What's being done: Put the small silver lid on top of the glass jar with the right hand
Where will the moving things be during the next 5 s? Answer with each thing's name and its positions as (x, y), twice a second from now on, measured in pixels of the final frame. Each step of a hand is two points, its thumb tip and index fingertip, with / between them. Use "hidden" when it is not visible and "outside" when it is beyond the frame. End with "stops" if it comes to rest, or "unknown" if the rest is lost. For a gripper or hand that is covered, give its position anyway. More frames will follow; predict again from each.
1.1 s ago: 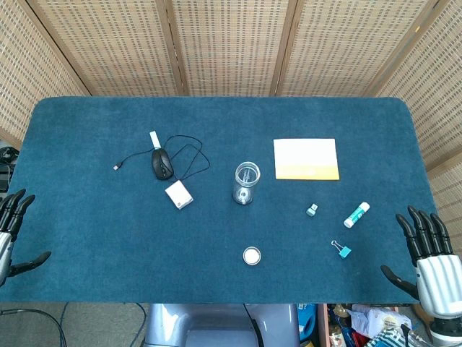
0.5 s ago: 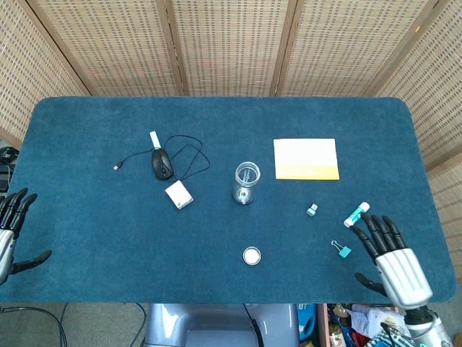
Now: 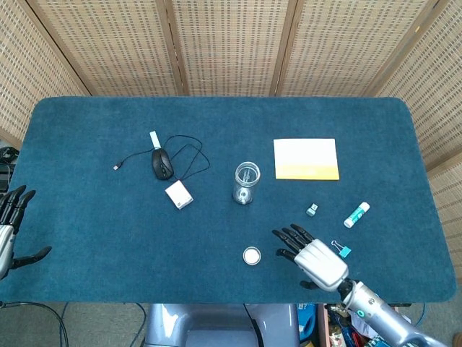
small silver lid: (252, 256) (252, 256) (252, 256) (252, 256) (252, 256) (252, 256) (251, 257) (270, 245) (317, 225) (303, 184) (258, 170)
left robot hand: (51, 247)/(35, 191) (50, 247)/(33, 189) (44, 244)/(25, 187) (45, 243)/(25, 187) (45, 243)/(26, 187) (44, 243)/(26, 187) (45, 243)/(27, 187) (47, 244)/(29, 187) (50, 245)/(34, 188) (50, 243)/(33, 186) (45, 241)/(27, 184)
right robot hand: (300, 283)/(276, 253) (266, 273)/(246, 252) (255, 263)/(240, 240) (256, 263)/(243, 241) (256, 263)/(244, 244) (256, 264)/(245, 247) (256, 265)/(245, 248) (276, 254)/(262, 234) (323, 233)/(310, 214) (308, 191)/(301, 173) (262, 177)/(255, 160)

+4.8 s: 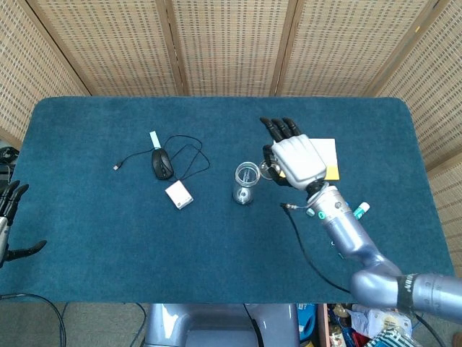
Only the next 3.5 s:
small silver lid: (270, 169) (240, 171) (244, 171) (246, 172) stops
right robot hand: (273, 176)/(268, 160) (245, 179)/(237, 160) (249, 178)/(241, 161) (251, 179)/(243, 162) (250, 179)/(242, 158) (249, 182)/(235, 142) (263, 184)/(246, 130) (308, 194)/(296, 136)

